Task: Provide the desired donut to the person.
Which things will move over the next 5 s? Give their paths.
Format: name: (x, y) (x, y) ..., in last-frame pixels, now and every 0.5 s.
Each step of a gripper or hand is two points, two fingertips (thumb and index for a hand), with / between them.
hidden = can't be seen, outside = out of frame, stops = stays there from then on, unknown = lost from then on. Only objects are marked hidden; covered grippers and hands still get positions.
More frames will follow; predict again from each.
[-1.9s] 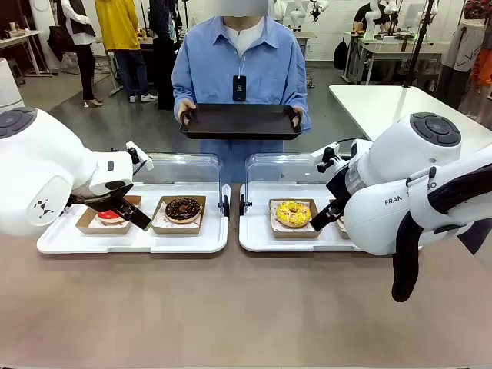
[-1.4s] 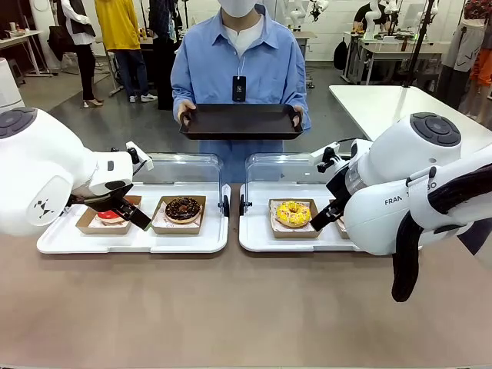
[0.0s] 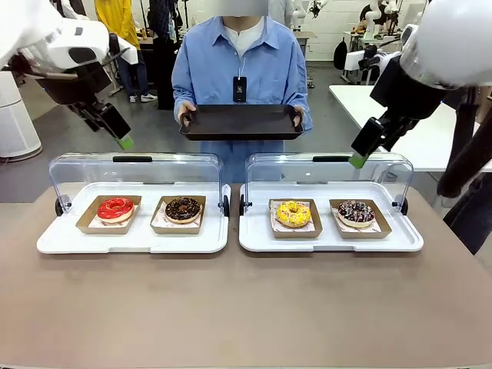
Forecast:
hand on the left: (195, 109)/(188, 125) (196, 108)/(188, 124) (197, 108)/(188, 123) (196, 107)/(187, 123) (195, 106)/(187, 122) (191, 104)/(183, 119) (185, 99)/(176, 114) (178, 102)/(168, 113) (184, 116)/(178, 140) (178, 118)/(175, 143) (176, 118)/(174, 143)
robot's left gripper: (126, 146)/(99, 129) (73, 115)/(86, 112) outside/(41, 105) outside/(26, 100) outside/(19, 113) outside/(19, 118) outside/(15, 120) outside/(10, 123) stops
robot's right gripper: (385, 150)/(356, 165) (408, 141)/(419, 149) (466, 134)/outside (462, 136)/outside (455, 138)/(481, 134) (455, 139)/(476, 135) (466, 142)/(478, 138) (474, 148)/(486, 144) stops

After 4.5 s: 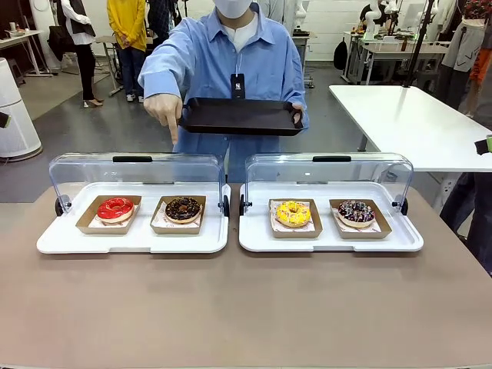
robot's left gripper: outside/(6, 123) outside/(6, 123) (4, 157)/(25, 133) (107, 185)/(126, 155) (142, 219)/(155, 192) (143, 224)/(154, 198) (144, 225)/(155, 199) (148, 234)/(159, 209) (148, 237)/(157, 214) (152, 240)/(161, 218) (155, 242)/(163, 219)

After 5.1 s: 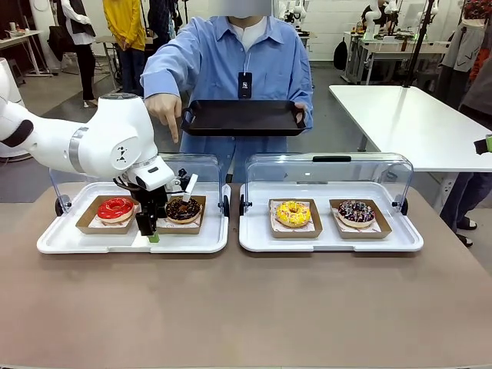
chocolate donut in a cardboard box: (179, 214) (179, 214) (180, 215) (168, 211) (148, 203) (130, 177) (130, 155) (131, 157) (133, 153) (142, 134) (166, 106)
black serving tray: (244, 118) (243, 119) (242, 119) (242, 120) (243, 123) (242, 121) (240, 119) (237, 120) (233, 134) stops
hand on the left: (178, 118)/(176, 142) (177, 119)/(174, 144) (176, 120)/(173, 145) (180, 118)/(177, 140) (187, 114)/(183, 132) (192, 112)/(186, 125) (191, 111)/(183, 122) (185, 109)/(176, 123) (175, 119)/(164, 137) (176, 118)/(163, 138) (171, 119)/(163, 137)
hand on the right: (295, 105)/(298, 121) (295, 106)/(297, 123) (295, 107)/(297, 123) (296, 108)/(297, 124) (297, 110)/(298, 126) (297, 109)/(298, 126) (296, 106)/(298, 123) (296, 104)/(300, 124) (294, 116)/(302, 141) stops
robot's left gripper: (156, 240)/(163, 222) (161, 233)/(161, 233) (161, 235)/(162, 233) (163, 233)/(163, 233) (145, 220)/(145, 219) (92, 188)/(93, 187) (96, 163)/(96, 163) (97, 164)/(97, 163) (96, 164)/(97, 163) (99, 157)/(100, 157) (141, 108)/(141, 108)

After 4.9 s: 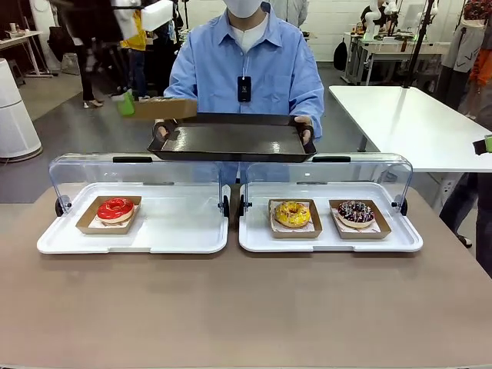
chocolate donut in a cardboard box: (160, 108) (189, 97) (196, 115) (199, 123) (199, 128) (198, 130) (195, 131) (191, 132) (188, 131) (190, 124) (198, 111)
black serving tray: (232, 138) (232, 135) (230, 136) (230, 139) (229, 139) (229, 138) (227, 137) (223, 138) (222, 137) (224, 130) (228, 116)
hand on the left: (171, 121)/(163, 138) (174, 115)/(164, 134) (168, 116)/(160, 138) (168, 117)/(159, 141) (166, 119)/(159, 141) (164, 119)/(158, 140) (161, 119)/(156, 140) (158, 120)/(153, 141) (159, 119)/(152, 140) (161, 113)/(153, 132) (175, 105)/(167, 119)
hand on the right: (295, 119)/(304, 143) (298, 115)/(305, 138) (298, 116)/(305, 141) (298, 119)/(305, 144) (296, 119)/(304, 144) (295, 118)/(303, 143) (293, 117)/(300, 141) (289, 117)/(296, 141) (287, 115)/(294, 139) (285, 110)/(294, 132) (284, 104)/(294, 117)
robot's left gripper: (130, 113)/(130, 113) (167, 100)/(168, 100) (177, 118)/(177, 118) (179, 126)/(179, 126) (176, 133)/(180, 128) (173, 136)/(180, 128) (169, 135)/(180, 122) (163, 131)/(176, 118) (99, 129)/(121, 112) (43, 144)/(69, 124) (24, 157)/(40, 138)

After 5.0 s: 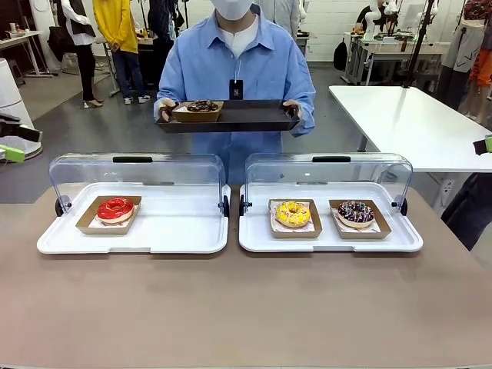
chocolate donut in a cardboard box: (198, 111) (207, 125) (208, 124) (208, 122) (206, 121) (204, 120) (200, 122) (198, 123) (201, 123) (207, 121) (210, 120)
black serving tray: (228, 116) (234, 129) (236, 128) (235, 126) (234, 125) (231, 124) (227, 126) (225, 126) (228, 126) (233, 125) (236, 125)
hand on the left: (175, 105)/(167, 119) (181, 118)/(178, 133) (186, 118)/(181, 132) (188, 118)/(181, 131) (186, 116)/(180, 130) (184, 115)/(177, 129) (180, 117)/(173, 131) (178, 118)/(171, 132) (181, 118)/(174, 132) (187, 116)/(180, 130) (190, 114)/(183, 129)
hand on the right: (284, 104)/(294, 117) (283, 117)/(291, 131) (285, 113)/(292, 127) (305, 102)/(309, 113) (298, 116)/(302, 134) (291, 127)/(296, 152) (288, 128)/(294, 152) (284, 127)/(289, 153) (286, 126)/(291, 152) (292, 124)/(295, 150) (295, 121)/(297, 147)
robot's left gripper: (24, 157)/(40, 138) (2, 167)/(19, 145) stops
robot's right gripper: (476, 148)/(487, 144) (476, 148)/(487, 144) (476, 148)/(487, 144) (476, 148)/(487, 144) (476, 148)/(487, 144) (476, 148)/(487, 144) (475, 148)/(487, 145) (425, 164)/(429, 179) (360, 195)/(360, 216) (350, 197)/(352, 215) (349, 197)/(351, 215)

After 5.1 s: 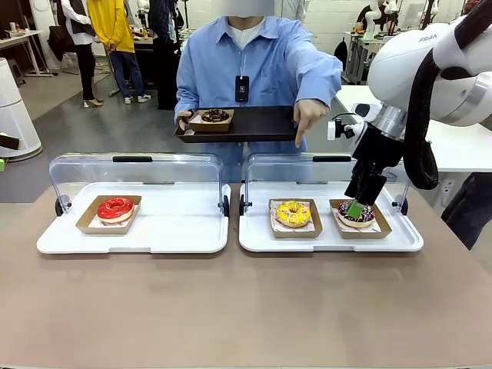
robot's right gripper: (349, 197)/(351, 215) (345, 201)/(348, 219) (321, 208)/(325, 227) (311, 211)/(314, 229) (310, 211)/(314, 229) (306, 209)/(310, 229) (309, 211)/(315, 234) (312, 218)/(317, 242) stops

